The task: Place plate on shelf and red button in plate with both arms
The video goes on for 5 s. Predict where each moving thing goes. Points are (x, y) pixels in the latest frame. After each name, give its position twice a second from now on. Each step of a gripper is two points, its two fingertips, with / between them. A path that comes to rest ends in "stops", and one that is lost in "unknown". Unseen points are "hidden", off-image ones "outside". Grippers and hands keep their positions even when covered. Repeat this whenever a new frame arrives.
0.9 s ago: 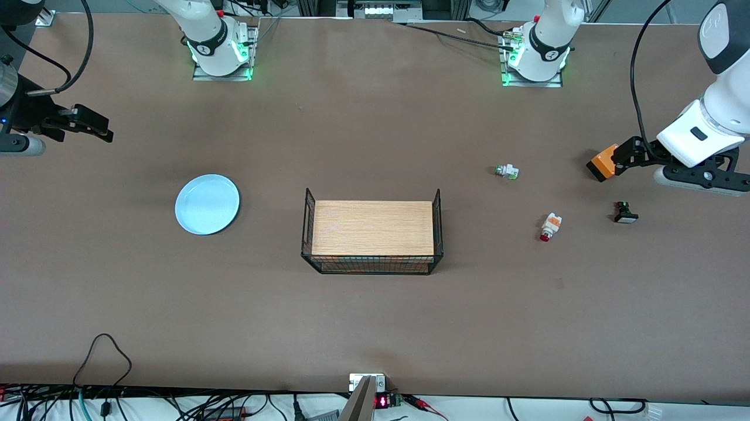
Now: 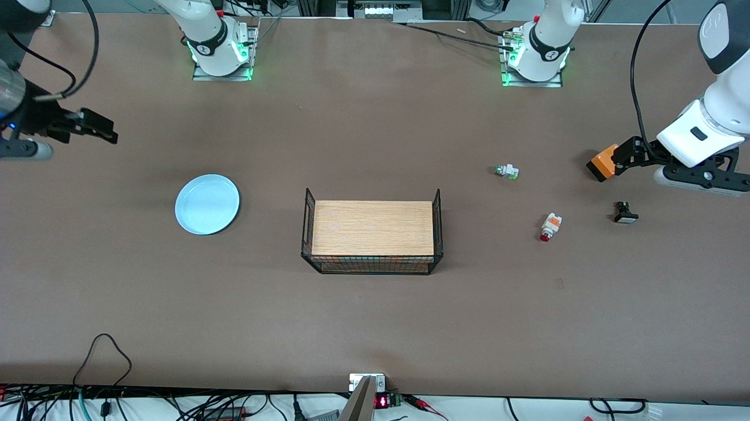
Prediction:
light blue plate: (207, 203) (207, 203) (207, 203) (207, 201) (207, 199) (209, 192) (213, 179) (248, 174) (306, 190) (345, 203) (360, 206)
robot's left gripper: (618, 172)/(665, 179) (618, 172)/(665, 179) (618, 172)/(665, 179) (618, 172)/(665, 179) (618, 172)/(665, 179) (618, 172)/(665, 179) (618, 172)/(665, 179) (603, 173)/(646, 181) (580, 215)/(613, 231) (555, 216)/(583, 234) (542, 213)/(569, 231)
robot's right gripper: (70, 139)/(114, 139) (114, 181)/(152, 182) (155, 196)/(186, 197) (167, 200)/(191, 201) (179, 199)/(181, 200) (168, 186)/(169, 186) (157, 163)/(158, 164) (214, 146)/(215, 147) (282, 152)/(283, 153) (322, 171)/(323, 172) (335, 182)/(336, 183)

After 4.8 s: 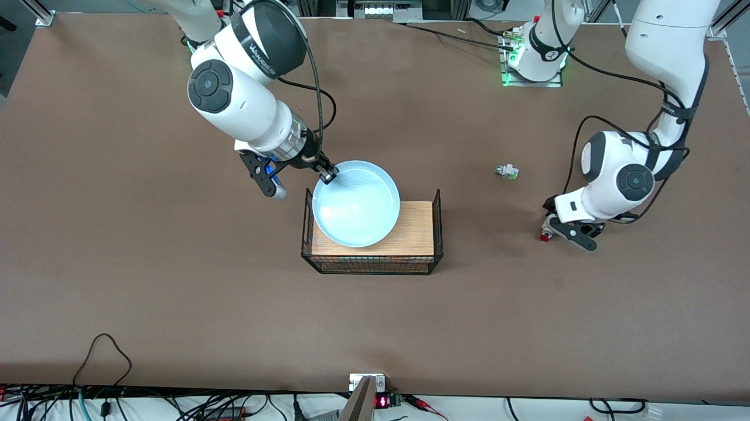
light blue plate: (356, 203) (365, 208) (369, 211) (366, 214) (367, 218) stops
red push button: (550, 227) (548, 227) (551, 228) (561, 230) (558, 220) (538, 207) (461, 205) (403, 215) (372, 226) stops
robot's left gripper: (548, 214)/(576, 231) (538, 215)/(564, 233) (543, 222)/(554, 230) (556, 226)/(568, 234) (574, 218)/(589, 226) (532, 195)/(548, 201) (451, 189)/(467, 191) (370, 205)/(386, 207) (360, 221)/(384, 225) (389, 196)/(426, 200) (489, 171)/(534, 177)
robot's right gripper: (333, 172)/(334, 173) (341, 183)/(342, 183) (350, 178)/(351, 179) (344, 183)/(345, 184) (344, 190)/(346, 192) (325, 185)/(340, 206) (244, 167)/(276, 186) (129, 178)/(169, 187) (73, 165)/(116, 167) (68, 155)/(112, 155) (67, 150)/(111, 150)

